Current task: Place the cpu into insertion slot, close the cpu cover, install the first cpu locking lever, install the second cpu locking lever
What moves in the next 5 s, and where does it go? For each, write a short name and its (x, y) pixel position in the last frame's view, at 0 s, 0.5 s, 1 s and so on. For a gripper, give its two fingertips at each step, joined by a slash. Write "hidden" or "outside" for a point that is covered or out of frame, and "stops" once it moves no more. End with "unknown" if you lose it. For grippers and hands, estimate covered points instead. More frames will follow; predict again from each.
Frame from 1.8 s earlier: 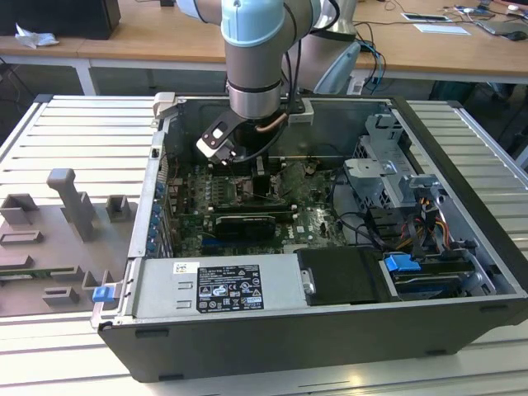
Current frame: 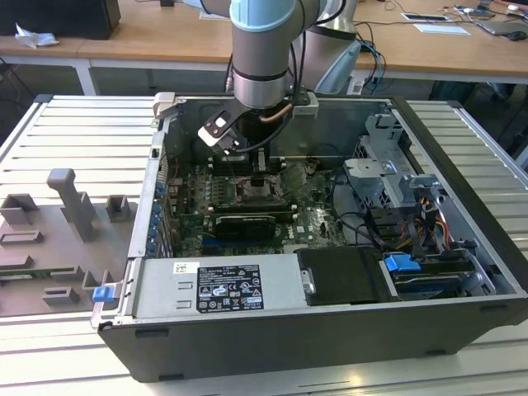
gripper: (258, 186)/(258, 186) (258, 184)/(258, 184) (258, 183)/(258, 183) (258, 182)/(258, 182) (261, 171)/(261, 171) (262, 171)/(262, 171) (265, 171)/(265, 171) (265, 171)/(265, 170) (273, 171)/(273, 170) (277, 167)/(276, 167) (287, 167)/(287, 167)

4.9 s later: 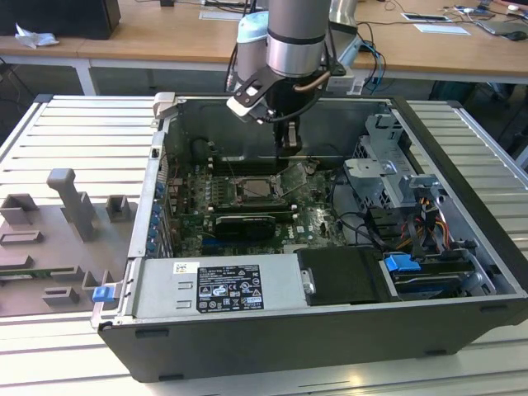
gripper: (284, 167)/(284, 167) (294, 168)/(294, 168) (299, 168)/(299, 168) (304, 169)/(304, 169) (305, 169)/(305, 169) (308, 169)/(308, 169) (310, 169)/(309, 169) (312, 170)/(312, 169) (316, 170)/(316, 170) stops

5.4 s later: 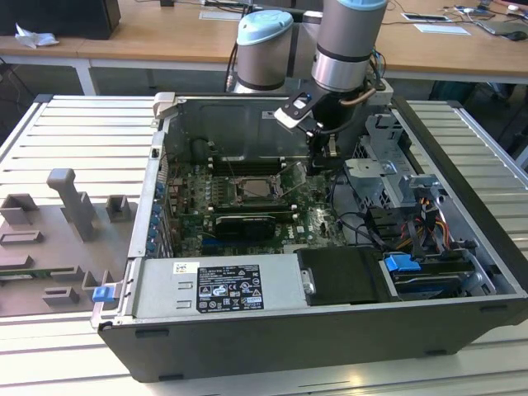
metal CPU socket cover: (291, 179) (290, 178) (288, 177) (285, 176) (284, 175) (282, 175) (278, 175) (268, 178) (261, 183) (257, 188) (257, 188)
gripper: (314, 174)/(314, 173) (312, 173)/(312, 173) (308, 173)/(308, 173) (304, 173)/(303, 173) (301, 173)/(301, 173) (297, 173)/(297, 173) (292, 174)/(292, 173) (287, 174)/(286, 174) (280, 174)/(280, 174) (276, 176)/(276, 176) (268, 176)/(268, 176)

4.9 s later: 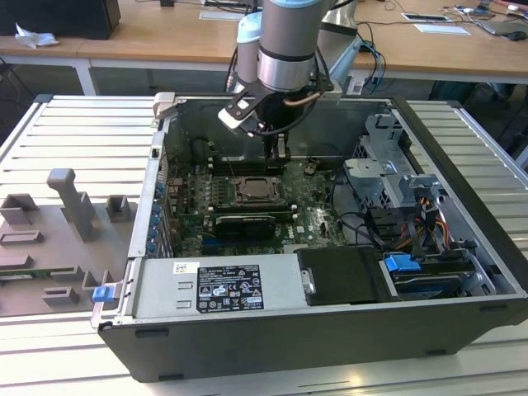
gripper: (270, 176)/(270, 176) (260, 177)/(260, 177) (259, 177)/(259, 177) (258, 177)/(258, 177) (258, 177)/(258, 177) (257, 177)/(257, 177) (257, 176)/(257, 175) (258, 173)/(258, 173) (258, 168)/(258, 168) (258, 164)/(258, 163) (259, 160)/(259, 160)

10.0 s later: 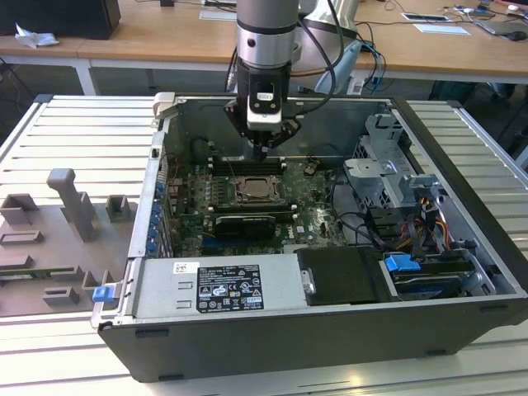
gripper: (260, 161)/(260, 161) (260, 161)/(259, 161) (260, 161)/(259, 161) (259, 161)/(259, 161) (259, 161)/(258, 161) (259, 161)/(258, 161) (258, 161)/(258, 161) (258, 161)/(258, 161) (258, 161)/(258, 161) (258, 161)/(257, 161) (245, 162)/(244, 162)

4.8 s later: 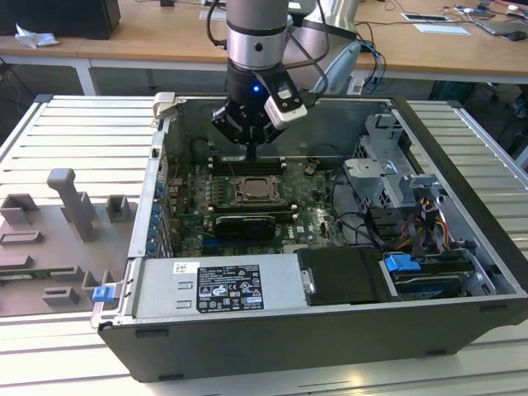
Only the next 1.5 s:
gripper: (250, 161)/(250, 161) (238, 162)/(238, 162) (227, 163)/(227, 163) (219, 164)/(219, 164)

